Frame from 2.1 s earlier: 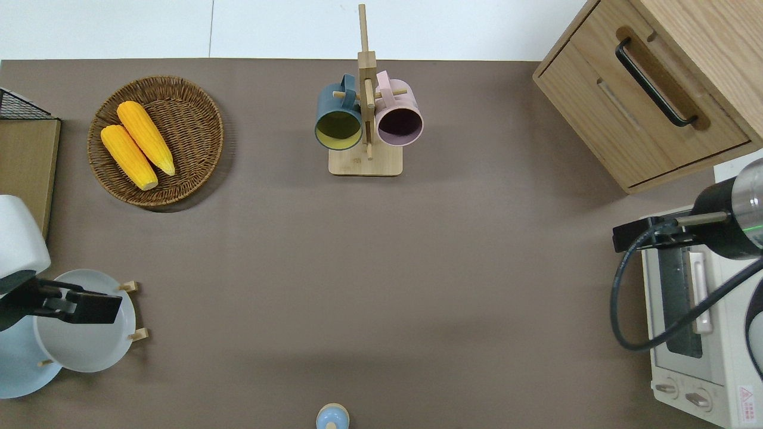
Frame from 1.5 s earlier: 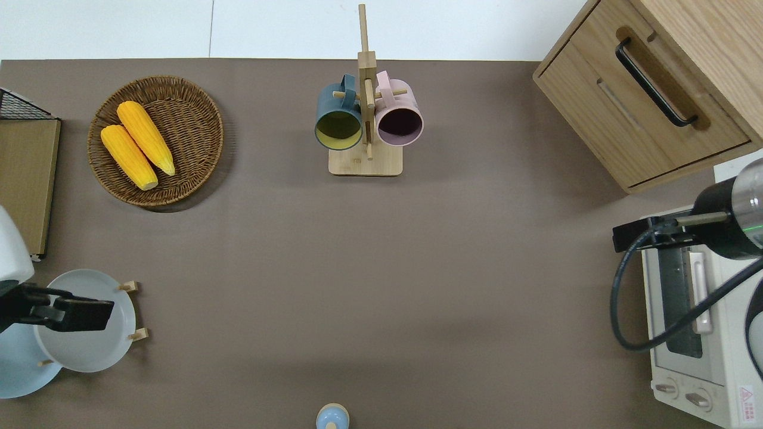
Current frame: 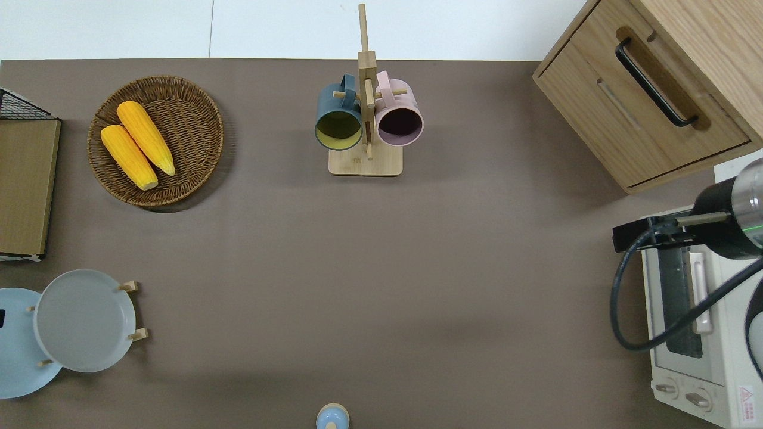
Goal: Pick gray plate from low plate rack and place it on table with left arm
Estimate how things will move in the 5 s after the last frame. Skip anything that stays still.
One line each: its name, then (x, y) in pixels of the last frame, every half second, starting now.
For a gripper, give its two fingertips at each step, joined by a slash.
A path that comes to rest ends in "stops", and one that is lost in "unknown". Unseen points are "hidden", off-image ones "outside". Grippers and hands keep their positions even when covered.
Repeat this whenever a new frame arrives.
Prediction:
gray plate: (85, 321) (85, 321) (85, 321) (85, 321) (86, 320) (87, 319) (86, 321) (74, 322) (53, 322) (70, 328) (93, 335)
robot's left gripper: (0, 320)/outside (22, 323)/outside (56, 329)/outside (80, 328)/(26, 331) (90, 331)/(37, 334) (81, 330)/(53, 333) (70, 331)/(64, 331) (59, 332)/(52, 332) (33, 331)/(26, 331) (13, 337)/(6, 338) (49, 342)/(43, 343)

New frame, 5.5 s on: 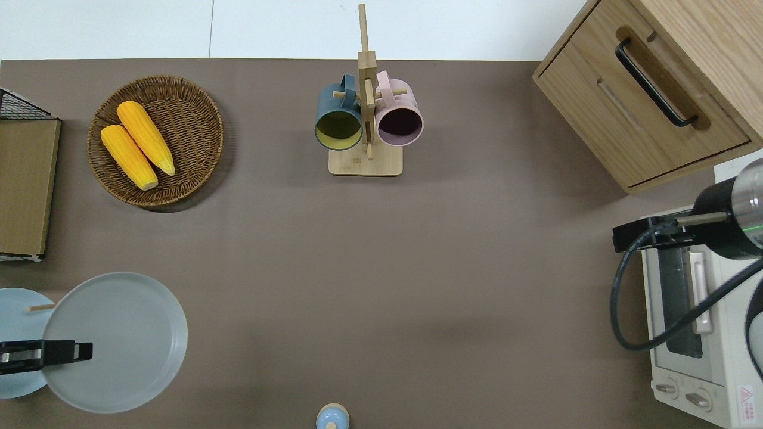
gray plate: (114, 342) (163, 343) (188, 338) (203, 331) (211, 329) (214, 330) (215, 325) stops
robot's left gripper: (95, 352)/(90, 352) (143, 350)/(139, 351) (169, 343)/(166, 343) (185, 337)/(182, 337) (194, 333)/(191, 333) (197, 334)/(189, 332) (197, 331)/(171, 325) (175, 313)/(144, 306) (118, 302)/(76, 296) (74, 292)/(19, 291) (97, 297)/(29, 291)

